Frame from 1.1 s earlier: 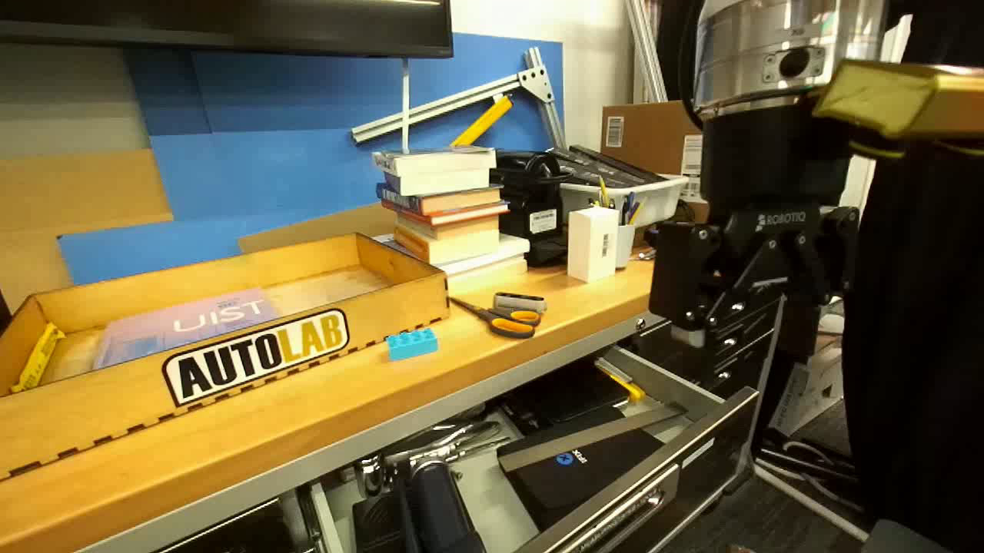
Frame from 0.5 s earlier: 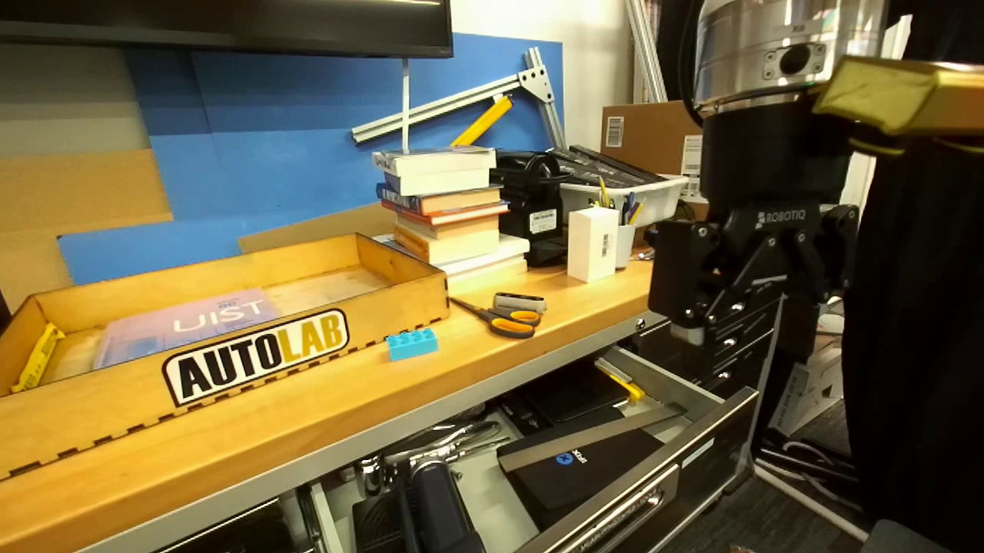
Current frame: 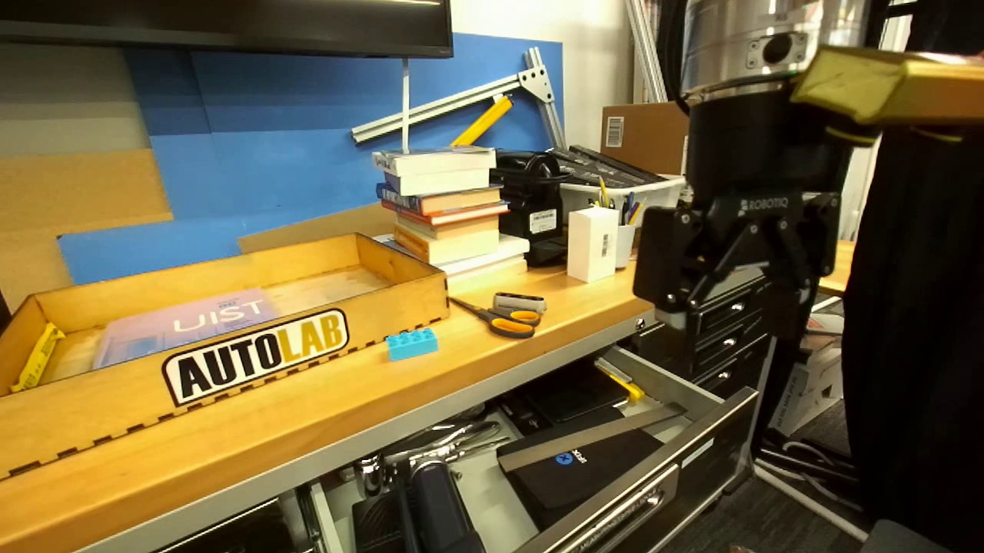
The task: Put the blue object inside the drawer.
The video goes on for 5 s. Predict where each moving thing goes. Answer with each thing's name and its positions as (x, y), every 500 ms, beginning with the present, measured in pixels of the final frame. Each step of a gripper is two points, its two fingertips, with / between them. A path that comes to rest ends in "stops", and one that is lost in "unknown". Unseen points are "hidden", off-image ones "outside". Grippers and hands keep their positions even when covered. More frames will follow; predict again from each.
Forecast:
blue toy brick: (412, 344) (412, 344) (412, 344) (412, 344) (412, 344) (424, 347) (450, 354) (525, 386) (564, 426) (575, 442) (575, 442)
gripper: (774, 334)/(685, 357) (619, 249)/(542, 264) (517, 267)/(451, 282) (448, 325)/(383, 344) (438, 327)/(376, 347) (432, 334)/(386, 347) (461, 340)/(412, 355) (558, 373)/(505, 388) (595, 407)/(544, 406) (643, 431)/(565, 431) (753, 485)/(664, 511)

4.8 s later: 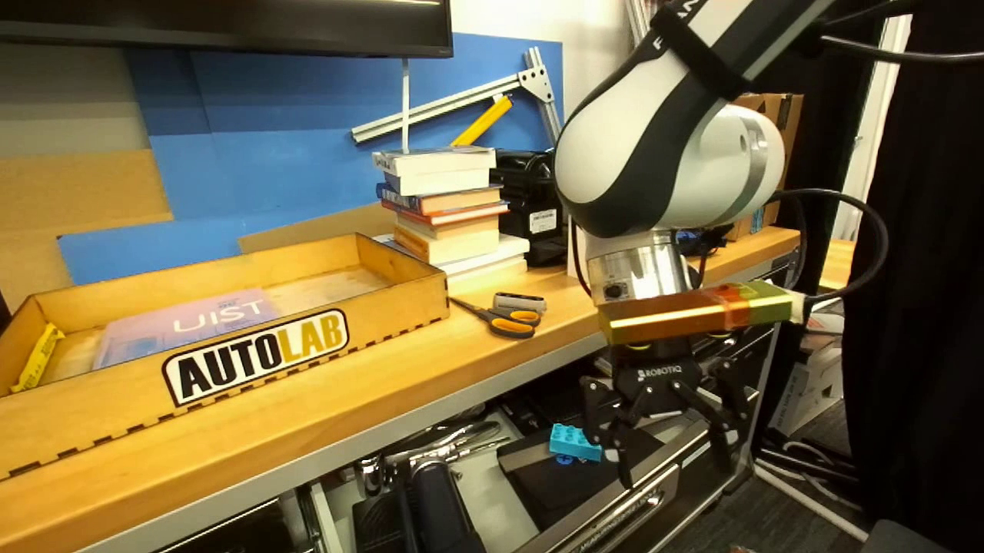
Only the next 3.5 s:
black metal drawer: (544, 472) (544, 471) (540, 469) (515, 460) (490, 452) (470, 445) stops
gripper: (719, 470)/(630, 485) (746, 509)/(660, 532) (733, 514)/(649, 532) (659, 480)/(583, 485) (597, 468)/(529, 460) (651, 507)/(571, 524) (642, 469)/(565, 501) (578, 476)/(513, 494)

